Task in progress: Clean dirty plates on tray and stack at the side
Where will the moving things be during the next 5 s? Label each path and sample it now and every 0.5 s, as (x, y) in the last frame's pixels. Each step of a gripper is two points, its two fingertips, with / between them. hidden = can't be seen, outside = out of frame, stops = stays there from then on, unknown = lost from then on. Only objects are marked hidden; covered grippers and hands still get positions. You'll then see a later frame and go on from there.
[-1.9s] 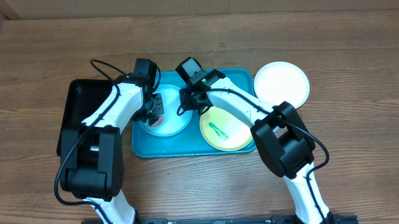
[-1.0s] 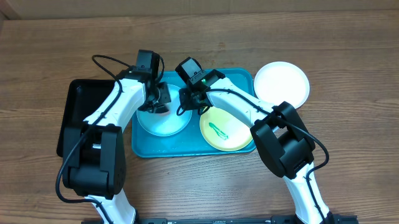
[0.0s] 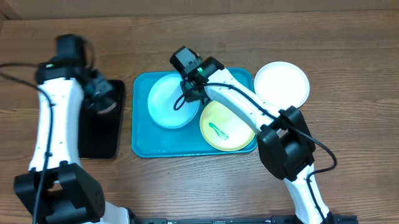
light blue plate: (174, 101) (176, 85) (183, 82) (244, 72) (286, 84) (287, 86) (282, 86) stops
yellow plate: (228, 124) (228, 124) (228, 124) (228, 124) (228, 124) (228, 124) (228, 124) (225, 123) (209, 120) (186, 120) (173, 120)
pink and green sponge: (103, 104) (90, 111) (89, 112) (89, 112) (89, 111) (89, 111) (89, 111) (89, 111) (99, 109) (148, 109) (173, 111)
robot's left gripper: (97, 99)/(97, 98) (81, 108)/(81, 108) (83, 107)/(83, 107) (83, 107)/(83, 107) (83, 106)/(83, 106) (83, 106)/(83, 106) (83, 106)/(83, 106) (83, 106)/(83, 106) (91, 99)/(91, 99) (147, 99)/(147, 99) (177, 117)/(177, 117)
robot's right gripper: (203, 91)/(203, 91) (192, 67)/(192, 67) (196, 66)/(196, 66) (280, 68)/(280, 68) (322, 90)/(322, 91) (298, 88)/(307, 91) (263, 94)/(273, 94) (242, 113)/(249, 109) (232, 111)/(233, 111) (208, 115)/(208, 115) (202, 118)/(203, 118)

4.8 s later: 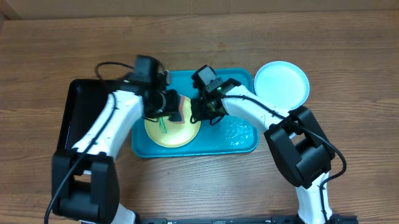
yellow plate: (173, 121) (172, 120) (172, 120) (172, 119) (171, 119) (171, 119) (171, 119) (171, 119) (174, 116) (189, 101) (198, 83)
pink and green sponge: (176, 109) (167, 115) (157, 121) (166, 115) (164, 116) (149, 110) (157, 105) (160, 116) (135, 113) (98, 109) (89, 106)
robot's left gripper: (175, 109)/(175, 109) (171, 122)/(171, 122) (147, 120)/(147, 120) (169, 106)/(169, 106) (166, 110)/(166, 110) (139, 108)/(140, 108) (161, 99)/(161, 98) (154, 111)/(154, 111) (128, 98)/(128, 98) (80, 97)/(80, 97) (82, 99)/(82, 99)
robot's right gripper: (202, 118)/(202, 118) (203, 118)/(203, 118) (203, 118)/(203, 118) (203, 118)/(203, 118) (203, 118)/(203, 118) (201, 118)/(201, 118) (202, 117)/(202, 117) (202, 117)/(202, 117) (203, 117)/(203, 117) (207, 94)/(207, 94) (209, 67)/(209, 67)

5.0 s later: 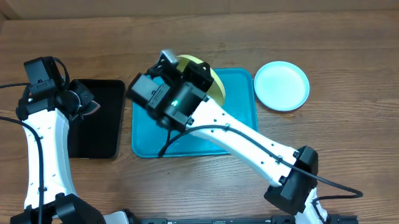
yellow plate: (198, 83) (213, 86) (246, 84) (291, 79) (282, 85) stops
pink and green sponge: (89, 106) (90, 105) (91, 104) (91, 104) (91, 104) (96, 112) (99, 116) (98, 115) hidden (98, 115) (98, 115)
robot's left gripper: (82, 99)/(82, 99) (84, 98)/(84, 98) (85, 98)/(85, 97) (84, 97)/(84, 96) (84, 96)/(84, 96) (87, 114)/(96, 105) (77, 117)/(97, 98) (74, 97)/(105, 80) (99, 128)/(137, 125) (103, 153)/(144, 155) (103, 154)/(145, 156)
robot's right gripper: (209, 67)/(209, 67) (210, 63)/(210, 63) (284, 63)/(285, 63) (320, 84)/(320, 84) (286, 85)/(313, 92) (277, 68)/(307, 71) (271, 81)/(305, 75) (294, 140)/(336, 127) (302, 176)/(344, 161) stops

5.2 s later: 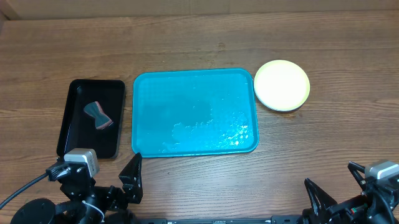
robot's left gripper: (103, 154)/(145, 156) (103, 154)/(144, 155) (103, 154)/(144, 155) (103, 154)/(144, 155) (103, 154)/(144, 155) (103, 154)/(144, 155) (103, 154)/(144, 155) (107, 159)/(147, 160) (123, 136)/(160, 150) (107, 133)/(140, 131) (106, 133)/(139, 130)
robot's right gripper: (301, 177)/(344, 161) (294, 163)/(335, 148) (275, 141)/(309, 127) (281, 129)/(314, 121) (295, 125)/(329, 124) stops

